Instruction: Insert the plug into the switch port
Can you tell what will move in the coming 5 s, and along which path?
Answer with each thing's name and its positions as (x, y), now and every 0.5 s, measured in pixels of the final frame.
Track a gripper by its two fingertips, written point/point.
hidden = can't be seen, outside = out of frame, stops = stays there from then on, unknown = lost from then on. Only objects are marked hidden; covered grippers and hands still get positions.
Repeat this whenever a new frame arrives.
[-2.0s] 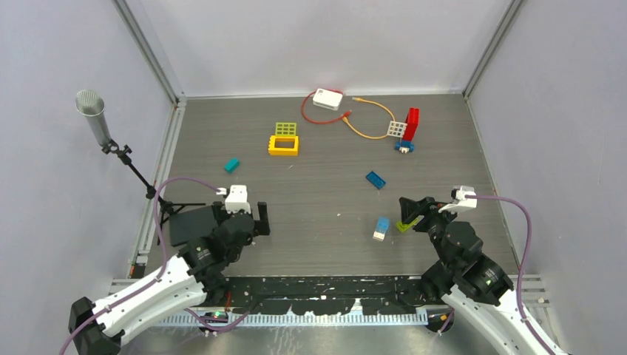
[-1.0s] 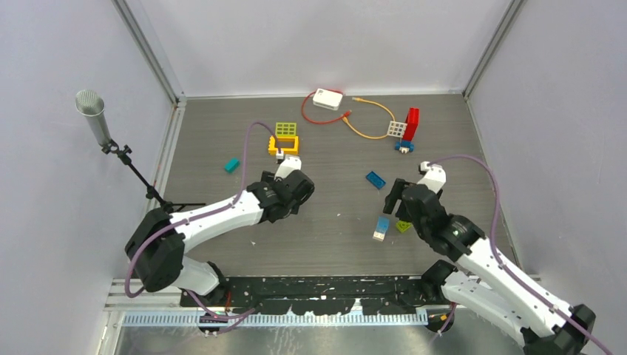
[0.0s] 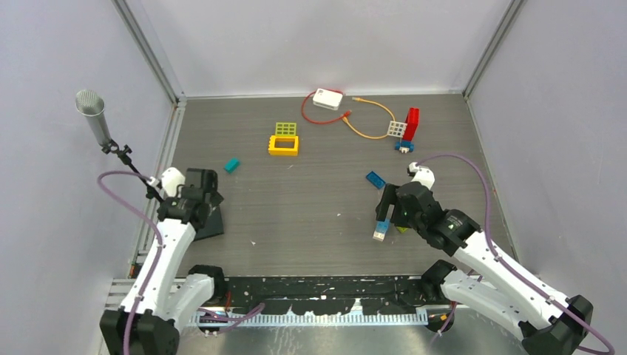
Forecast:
flat black network switch: (195, 225) (195, 225) (195, 225) (198, 224) (205, 221) (215, 218) (234, 208) (263, 194) (282, 184) stops
robot's left gripper: (186, 224)/(209, 201) (172, 243)/(184, 214) (167, 243)/(175, 214) (167, 238)/(175, 210) (176, 234)/(181, 207) (188, 231)/(195, 204) (212, 223)/(224, 199) (246, 210)/(265, 191) (273, 209)/(298, 196) (234, 189)/(260, 176) (241, 193)/(265, 182)
robot's right gripper: (378, 210)/(403, 214) (374, 212)/(398, 215) (372, 213)/(396, 215) (371, 213)/(395, 215) (370, 212)/(395, 214) (370, 212)/(395, 214) (370, 212)/(394, 214) (370, 214)/(394, 216) (369, 214)/(393, 216) (347, 203)/(368, 206) (309, 187)/(328, 189)

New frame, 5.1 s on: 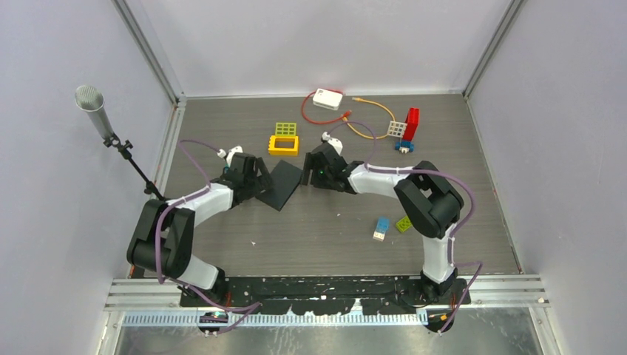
robot's left gripper: (246, 194)/(270, 182) (258, 207)/(281, 197) (244, 215)/(268, 204) (241, 184)/(269, 176) (247, 173)/(273, 165) (247, 173)/(274, 167) (284, 102)/(309, 98) (300, 113)/(322, 109) (302, 95)/(322, 90) (307, 97)/(324, 90) (314, 97)/(331, 91)
robot's right gripper: (303, 181)/(321, 184) (287, 178)/(303, 179) (276, 184)/(291, 183) (317, 159)/(335, 159) (329, 120)/(350, 119) (336, 109)/(354, 111) (331, 100)/(348, 105) (335, 95)/(349, 104) stops

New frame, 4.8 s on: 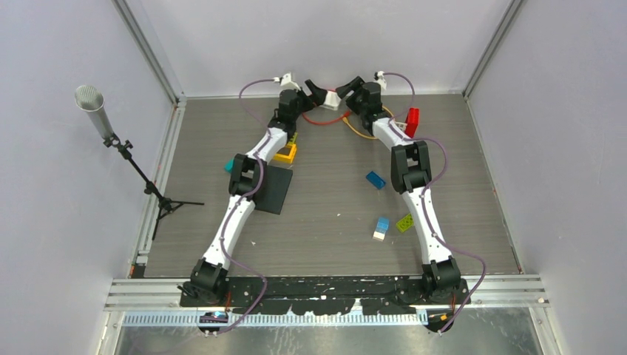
small white switch box: (327, 99) (330, 100) (331, 105) (327, 131) (329, 179) (336, 196) (338, 192) (338, 192) (337, 192) (332, 193) (331, 193)
yellow ethernet cable: (370, 118) (372, 119) (373, 121) (368, 131) (358, 151) stops
red ethernet cable: (323, 108) (327, 109) (330, 110) (326, 118) (320, 124) (317, 115) stops
yellow toy frame with green lattice: (283, 147) (283, 147) (283, 147) (282, 148) (266, 154) stops
robot's left gripper: (310, 96)/(327, 90) (317, 98)/(334, 93) (319, 105)/(333, 101) (315, 128)/(329, 125) (318, 168)/(335, 168) (320, 180)/(339, 183) (289, 169)/(313, 172) (253, 196)/(280, 198) (249, 192)/(276, 192) (267, 172)/(293, 173) (262, 171)/(288, 173)
robot's right gripper: (336, 91)/(346, 101) (337, 94)/(344, 101) (337, 100)/(344, 105) (332, 129)/(340, 133) (335, 175)/(344, 178) (344, 186)/(357, 188) (353, 189)/(368, 190) (350, 196)/(365, 198) (348, 188)/(364, 191) (335, 180)/(349, 183) (317, 162)/(329, 163)

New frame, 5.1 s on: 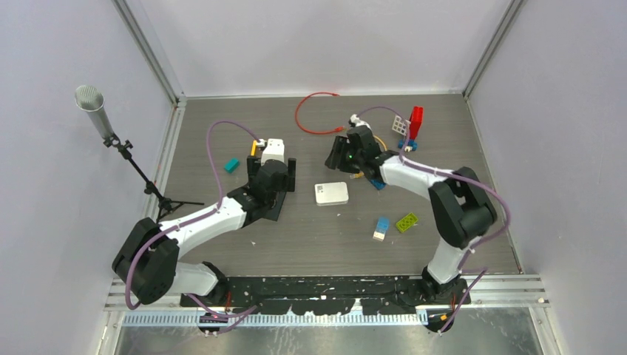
flat black network switch: (268, 196) (268, 196) (268, 196) (269, 197) (272, 201) (280, 206) stops
small white switch box: (331, 193) (329, 194) (323, 197) stops
yellow ethernet cable: (358, 154) (358, 154) (358, 154) (358, 154) (358, 154) (358, 154) (358, 154) (358, 154) (358, 154) (357, 150) (345, 146)
robot's left gripper: (261, 171)/(287, 172) (256, 174)/(282, 174) (244, 177)/(269, 174) (250, 169)/(274, 166) (268, 176)/(291, 173) (284, 181)/(306, 181) (263, 165)/(287, 163) (258, 179)/(281, 178) (257, 178)/(280, 177) stops
robot's right gripper: (327, 164)/(340, 166) (340, 185)/(353, 189) (314, 179)/(325, 182) (339, 171)/(352, 173) (349, 179)/(362, 181) (354, 186)/(368, 187) (350, 187)/(367, 189) (328, 154)/(344, 156) (328, 156)/(345, 157) (335, 158)/(335, 158) (333, 152)/(334, 152)

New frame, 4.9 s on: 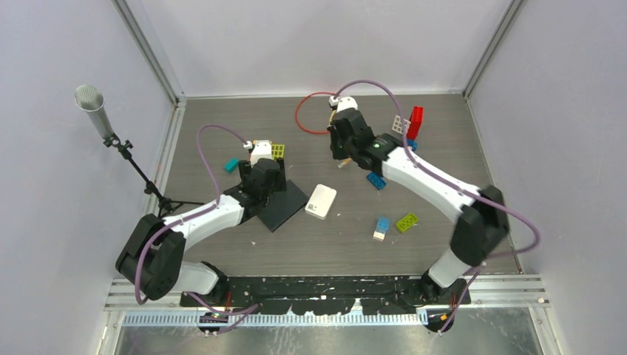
yellow ethernet cable: (351, 137) (303, 211) (301, 262) (301, 262) (301, 262) (301, 262) (301, 262) (302, 266) stops
robot's left gripper: (254, 177)/(278, 175) (238, 173)/(264, 167) (232, 175)/(259, 168) (234, 176)/(260, 170) (237, 177)/(263, 171) stops
robot's right gripper: (334, 149)/(335, 149) (331, 231)/(331, 230) (345, 254)/(347, 226) (327, 238)/(351, 237) (312, 259)/(337, 265) (319, 268)/(335, 273) (318, 280)/(340, 284) (327, 275)/(344, 279) (338, 267)/(338, 267) (353, 242)/(363, 243) (324, 257)/(341, 260)

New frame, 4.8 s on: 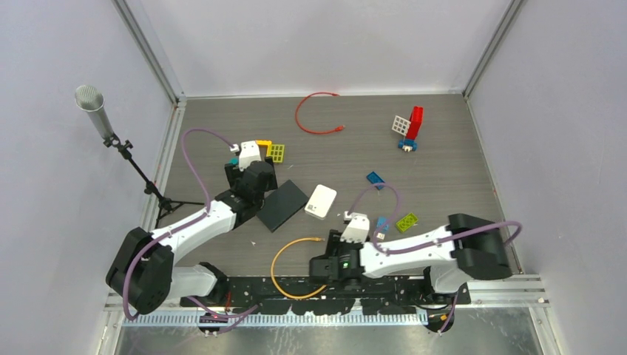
yellow ethernet cable: (303, 269) (303, 269) (304, 269) (318, 274) (323, 280) (324, 282) (324, 283) (321, 283) (315, 282) (321, 280) (337, 278)
robot's right gripper: (334, 250)/(353, 253) (326, 263)/(343, 266) (334, 267)/(337, 267) (341, 246)/(341, 246) (334, 250)/(337, 246) (332, 254)/(347, 243) (334, 256)/(348, 249) (331, 260)/(339, 255) (336, 260)/(339, 259) (334, 255)/(334, 255) (351, 244)/(351, 244)

